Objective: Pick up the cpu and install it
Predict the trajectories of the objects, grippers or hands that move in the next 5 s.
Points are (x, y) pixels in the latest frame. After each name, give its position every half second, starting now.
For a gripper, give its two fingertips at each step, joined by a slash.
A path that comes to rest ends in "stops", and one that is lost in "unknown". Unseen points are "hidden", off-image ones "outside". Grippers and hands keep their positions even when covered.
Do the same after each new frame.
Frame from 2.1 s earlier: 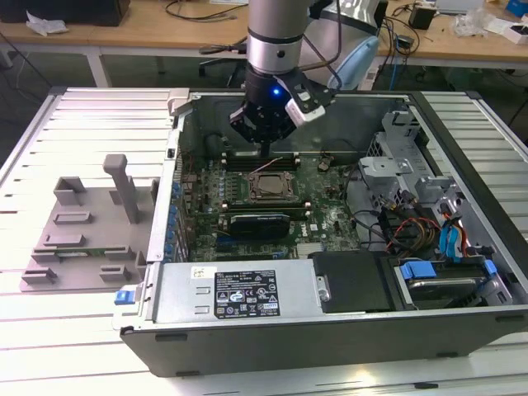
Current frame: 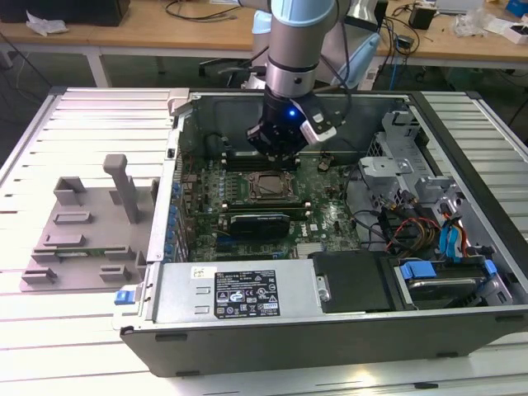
gripper: (275, 169)/(275, 169) (277, 170)/(276, 170) (277, 171)/(277, 171) (278, 173)/(278, 173) (278, 172)/(278, 172) (279, 169)/(278, 169) (280, 175)/(280, 175) (281, 183)/(281, 183) (282, 183)/(281, 183) (284, 171)/(283, 171) (285, 165)/(284, 165)

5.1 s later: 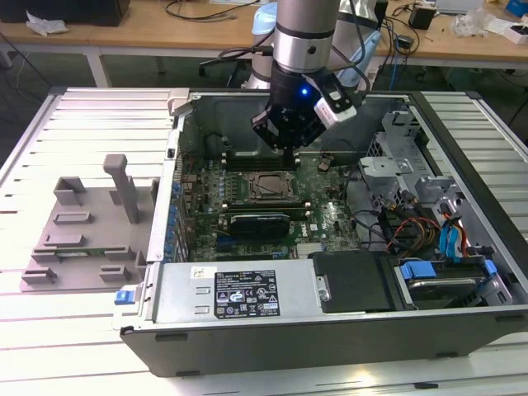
gripper: (285, 165)/(284, 165) (285, 165)/(284, 165) (285, 165)/(284, 165) (285, 171)/(284, 171) (284, 171)/(284, 171) (282, 172)/(282, 172) (278, 182)/(278, 182) (267, 189)/(267, 189) (253, 198)/(252, 198) (250, 202)/(250, 202) (250, 201)/(249, 201)

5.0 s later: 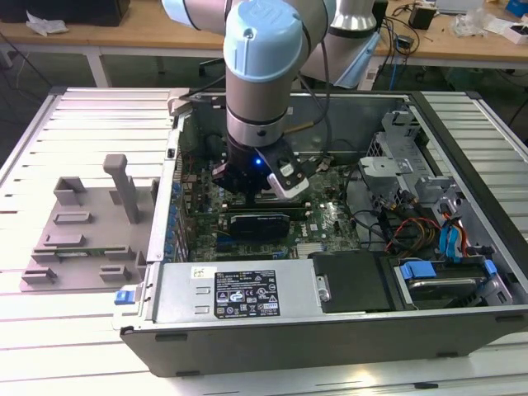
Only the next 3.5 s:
gripper: (250, 201)/(249, 201) (249, 201)/(249, 201) (249, 200)/(249, 200) (252, 197)/(252, 197) (263, 192)/(262, 192) (270, 192)/(269, 192) (274, 192)/(274, 192) (274, 190)/(274, 190)

